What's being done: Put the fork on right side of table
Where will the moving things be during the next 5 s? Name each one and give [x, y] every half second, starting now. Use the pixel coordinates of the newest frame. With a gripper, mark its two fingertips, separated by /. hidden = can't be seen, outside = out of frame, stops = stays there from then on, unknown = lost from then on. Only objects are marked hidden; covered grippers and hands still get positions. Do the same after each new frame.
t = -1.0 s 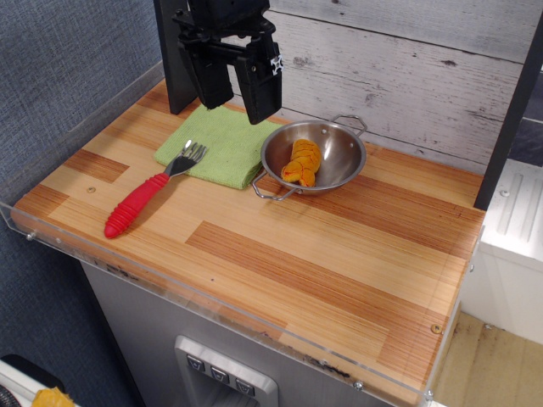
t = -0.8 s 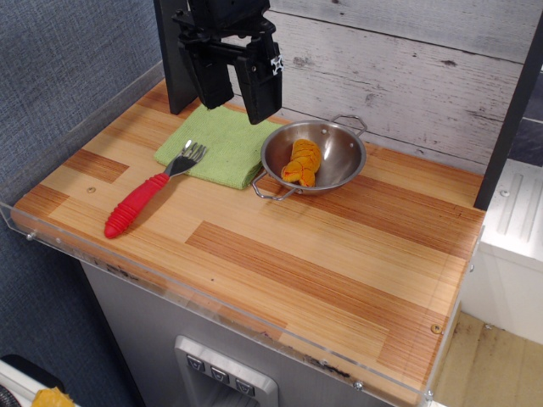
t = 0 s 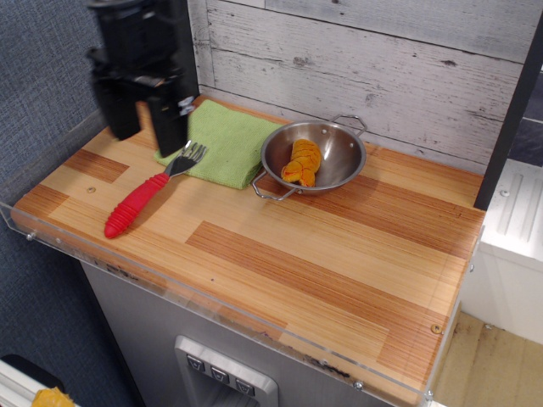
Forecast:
red-handled fork: [154, 188] [154, 188] [154, 188] [154, 188] [154, 188] [161, 190] [206, 138] [324, 163] [375, 233] [391, 248] [406, 264]
black robot gripper: [127, 135]/[172, 152] [100, 164]/[145, 182] [93, 192]/[137, 212] [110, 196]/[151, 218] [124, 203]/[155, 222] [129, 204]/[157, 221] [171, 155]/[199, 170] [284, 186]/[321, 199] [339, 256]/[376, 270] [356, 268]/[391, 283] [373, 279]/[406, 295]

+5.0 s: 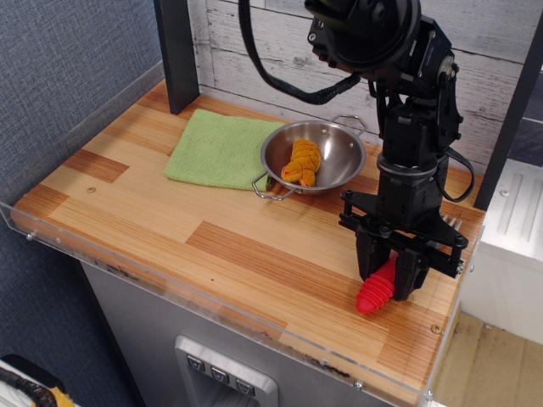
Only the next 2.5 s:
black robot gripper: [373, 279]/[406, 295] [355, 254]/[403, 279] [336, 228]/[400, 264] [257, 185]/[319, 209] [191, 164]/[249, 187] [193, 161]/[249, 185]

